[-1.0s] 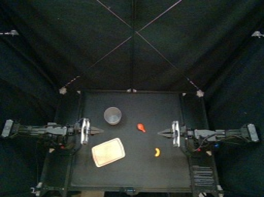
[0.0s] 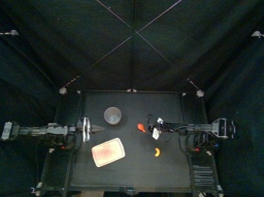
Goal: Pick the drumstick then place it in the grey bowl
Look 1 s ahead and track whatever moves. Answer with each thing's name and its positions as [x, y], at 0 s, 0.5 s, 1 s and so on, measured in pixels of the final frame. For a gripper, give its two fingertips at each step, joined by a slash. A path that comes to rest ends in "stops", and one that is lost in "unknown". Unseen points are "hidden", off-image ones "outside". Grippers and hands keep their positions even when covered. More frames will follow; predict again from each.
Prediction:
right gripper: [148, 132]/[151, 125] [141, 132]/[146, 125] [140, 132]/[146, 127]

